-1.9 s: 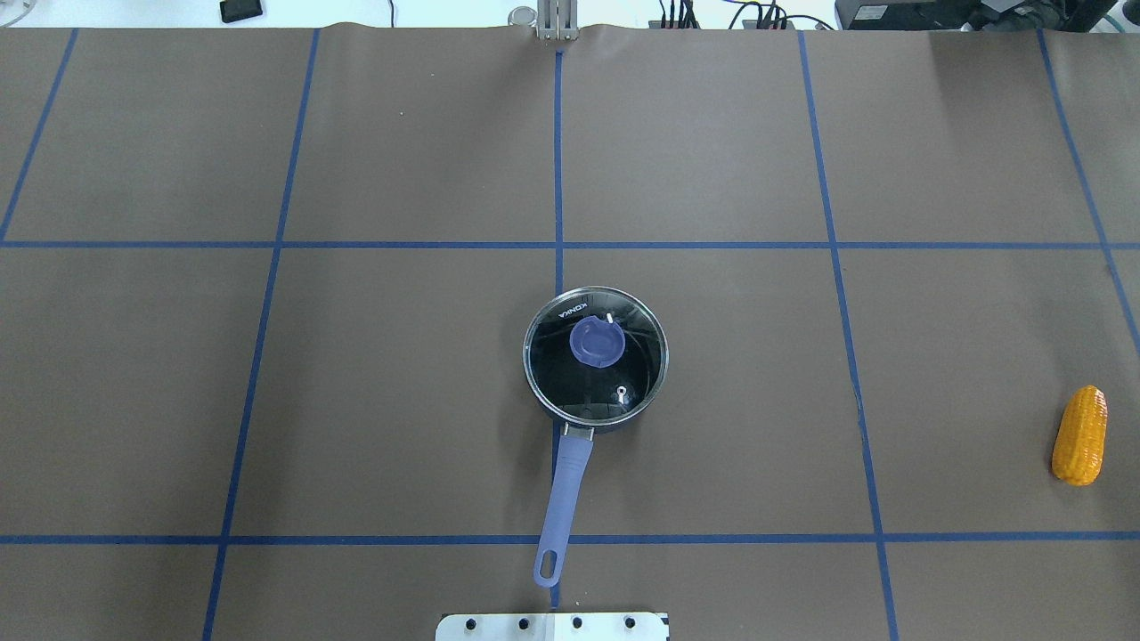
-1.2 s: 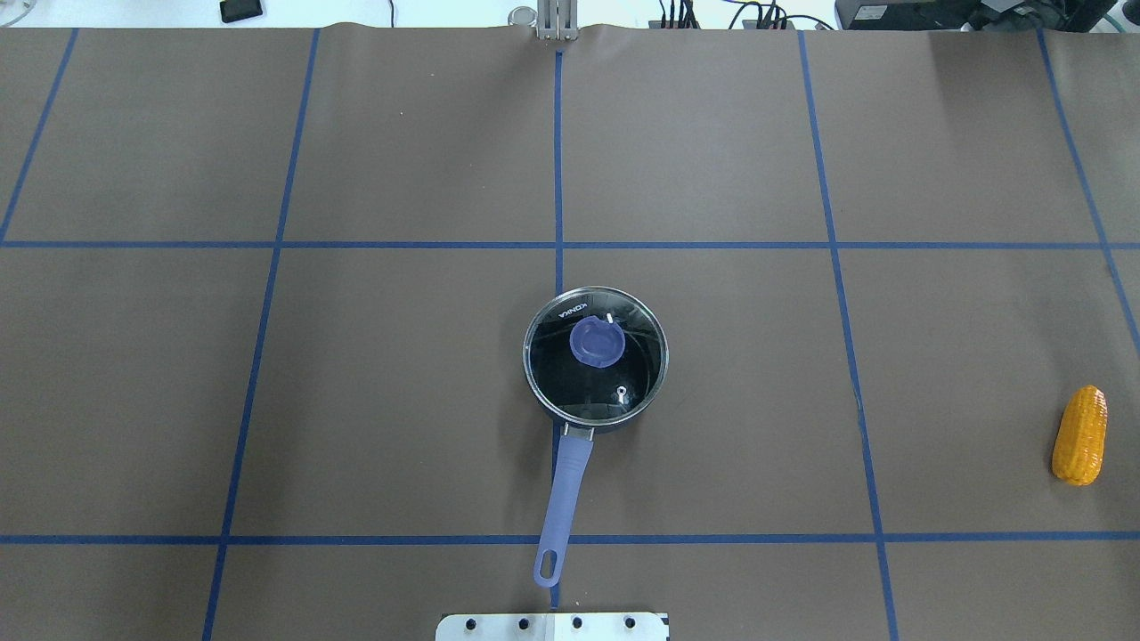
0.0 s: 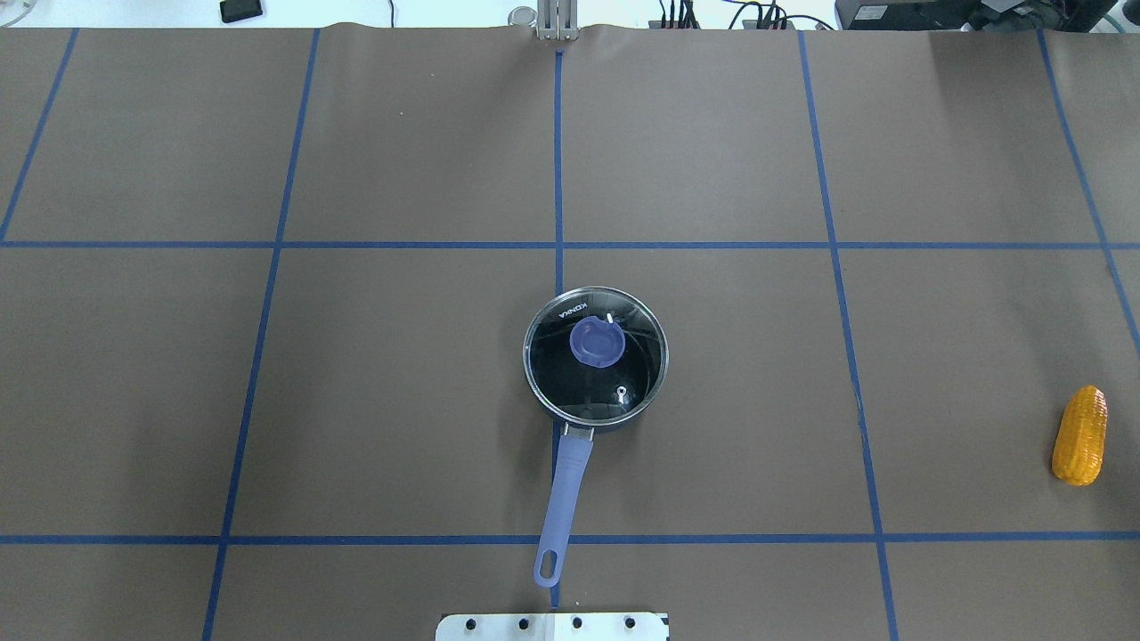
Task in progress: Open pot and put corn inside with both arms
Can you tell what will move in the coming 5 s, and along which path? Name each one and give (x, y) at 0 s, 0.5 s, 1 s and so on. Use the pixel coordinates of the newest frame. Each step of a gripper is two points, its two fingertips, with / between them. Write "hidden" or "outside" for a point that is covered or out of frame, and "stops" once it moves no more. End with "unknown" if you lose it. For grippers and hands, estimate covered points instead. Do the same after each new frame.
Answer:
glass lid with blue knob: (595, 354) (595, 354) (595, 354) (595, 354) (595, 354) (595, 354) (600, 353) (570, 349) (411, 346) (250, 366) (130, 396)
robot's left gripper: outside outside/(25, 217) (201, 249)/(271, 257) (411, 313)/(486, 312) (551, 331)/(626, 324) (568, 345)/(642, 338) (576, 345)/(632, 340) (559, 337)/(613, 335) (378, 322)/(431, 334) (220, 346)/(267, 367) (94, 369)/(135, 397)

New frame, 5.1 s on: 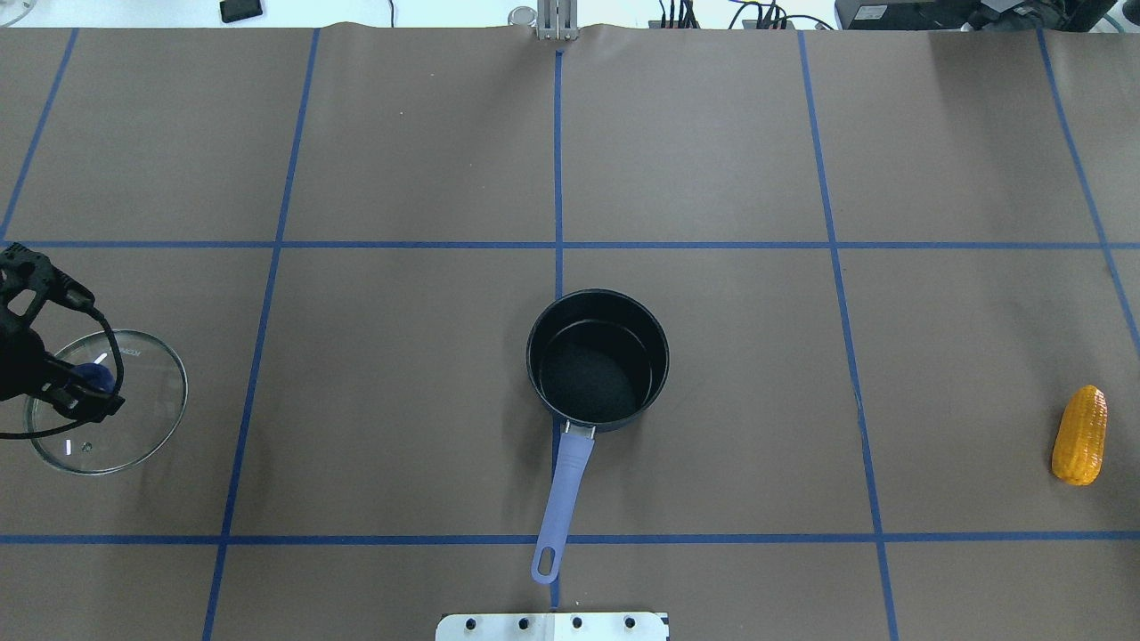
glass lid with blue knob: (107, 402) (93, 422) (94, 424) (103, 422) stops
yellow corn cob: (1079, 436) (1079, 436) (1079, 436) (1079, 436) (1079, 436) (1079, 436) (1079, 436) (1079, 436) (1061, 429) (975, 394) (888, 358)
robot's left gripper: (82, 377)/(122, 405) (66, 401)/(100, 428) (66, 400)/(100, 428) (20, 361)/(73, 394) outside outside stops
robot's right gripper: outside outside outside outside outside (1124, 235)/outside (1061, 316)/(1126, 316) (1043, 391)/(1109, 394) (1039, 407)/(1085, 409) (1028, 401)/(1053, 402) (904, 349)/(926, 350)

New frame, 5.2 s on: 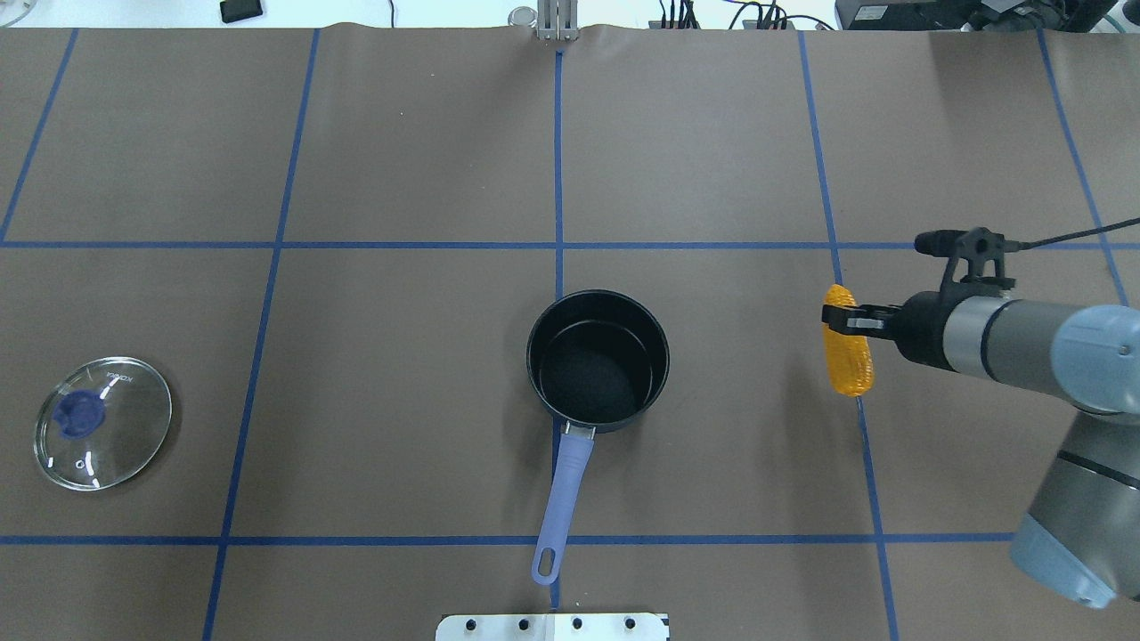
yellow corn cob: (848, 342) (756, 352) (663, 361) (575, 370) stops
robot's right gripper: (821, 313)/(843, 314) (655, 271)/(679, 276) (594, 314)/(622, 318) (583, 299)/(649, 309) (700, 186)/(769, 191) (933, 110)/(1006, 100) outside outside outside stops

